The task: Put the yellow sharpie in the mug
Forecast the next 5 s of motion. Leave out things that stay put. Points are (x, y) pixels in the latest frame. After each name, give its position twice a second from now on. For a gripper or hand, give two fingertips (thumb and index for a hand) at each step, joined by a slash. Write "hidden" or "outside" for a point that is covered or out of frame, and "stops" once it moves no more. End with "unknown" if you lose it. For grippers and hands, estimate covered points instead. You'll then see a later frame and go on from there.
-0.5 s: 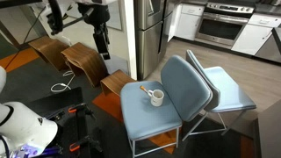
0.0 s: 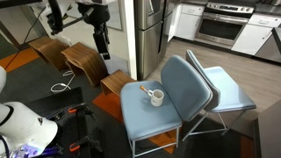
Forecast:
blue-gloved hand on the left: outside outside outside outside outside outside outside outside (256, 20)/(255, 23) (228, 21)/(227, 24) (206, 16)/(205, 18)
gripper: (109, 58)/(108, 44) (108, 58)/(108, 44) (118, 61)/(121, 51) (134, 74)/(139, 65) (137, 74)/(142, 66) (135, 75)/(141, 68) (130, 82)/(138, 76) (137, 86)/(144, 81) (140, 87)/(147, 82) (140, 89)/(147, 84) (142, 91)/(149, 86)

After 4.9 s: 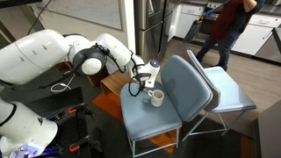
yellow sharpie: (146, 91) (146, 91) (146, 91) (146, 90) (147, 84) (152, 85) (159, 91) (161, 96) (160, 97) (160, 96) (159, 95)
blue-gloved hand on the left: (207, 15)/(206, 17) (201, 20)/(200, 22) (195, 24)/(194, 27) (199, 27)/(197, 29) (191, 27)/(189, 29) (192, 27)/(190, 29) (198, 27)/(197, 29) (208, 29)/(206, 31) (208, 30)/(207, 33) (211, 29)/(210, 32) (213, 30)/(212, 33)
blue-gloved hand on the right: outside outside outside outside (216, 4)/(215, 7) outside outside outside outside (213, 0)/(211, 1) (218, 0)/(216, 1)
gripper: (142, 91)/(149, 86) (145, 93)/(151, 89) (146, 93)/(150, 90) (148, 91)/(149, 91) (146, 85)/(147, 85) (152, 85)/(153, 84) (159, 91)/(160, 91) (163, 98)/(164, 97) (159, 99)/(161, 99) (160, 97)/(162, 97) (159, 96)/(160, 96)

